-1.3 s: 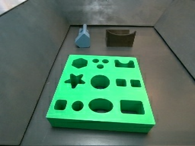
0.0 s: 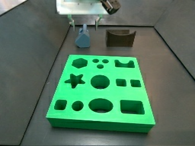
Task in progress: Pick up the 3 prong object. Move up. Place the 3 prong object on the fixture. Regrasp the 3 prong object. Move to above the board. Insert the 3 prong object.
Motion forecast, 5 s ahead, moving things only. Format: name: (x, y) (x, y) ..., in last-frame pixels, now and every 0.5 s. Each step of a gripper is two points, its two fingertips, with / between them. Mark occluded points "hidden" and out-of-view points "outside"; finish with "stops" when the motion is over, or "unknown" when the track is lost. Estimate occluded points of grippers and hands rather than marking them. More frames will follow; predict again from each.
blue 3 prong object: (83, 37) (83, 37) (84, 37) (84, 37) (83, 37) (82, 33) (82, 24) (82, 12) (82, 2) (93, 0) hidden
gripper: (96, 30)/(77, 31) (93, 37)/(74, 38) (93, 44)/(75, 45) (88, 44)/(80, 44) (88, 44)/(80, 44) (87, 40)/(79, 41) (87, 30)/(78, 31) (86, 19)/(77, 19) (86, 5)/(76, 5) outside outside

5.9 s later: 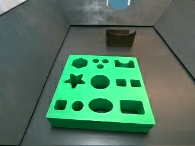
blue 3 prong object: (118, 2) (122, 3) (124, 5) (124, 11) (123, 20) (123, 28) stops
gripper: (124, 6)/(114, 6) (131, 7)/(121, 7) (131, 6)/(120, 6) (130, 9)/(120, 9) (128, 25)/(119, 25) (128, 31)/(119, 31) (134, 31)/(113, 31) (137, 16)/(115, 16) (142, 1)/(118, 1) outside outside

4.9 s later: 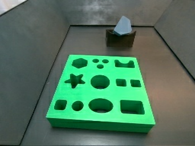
blue 3 prong object: (122, 28) (122, 28) (122, 28) (122, 28) (122, 28) (122, 28) (122, 28) (122, 28) (122, 21) (121, 9) (120, 0)
gripper: outside outside outside outside outside outside (136, 14)/(115, 14) (133, 28)/(114, 28) (127, 30)/(119, 30) (127, 10)/(118, 10) outside

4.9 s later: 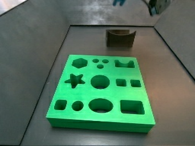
blue 3 prong object: (120, 0) hidden hidden (105, 0) (100, 0) (104, 1) (116, 8) (117, 24) (110, 28) (108, 32) (106, 35)
gripper: outside outside outside outside outside outside outside (126, 23)/(114, 19) (118, 26)/(107, 21) (110, 30)/(101, 25) (110, 34)/(102, 28)

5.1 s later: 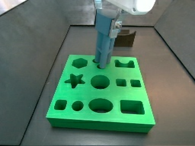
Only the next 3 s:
blue 3 prong object: (106, 36) (105, 35) (104, 35) (103, 36) (102, 38) (103, 41) (107, 48)
green board with shaped holes: (101, 91) (101, 91) (101, 91) (101, 91) (101, 91) (101, 91) (109, 90)
gripper: (110, 34)/(102, 28) (107, 33)/(100, 27) (107, 34)/(100, 28) (103, 34)/(97, 28) (103, 35)/(97, 29) (104, 39)/(98, 33) (110, 50)/(103, 45)

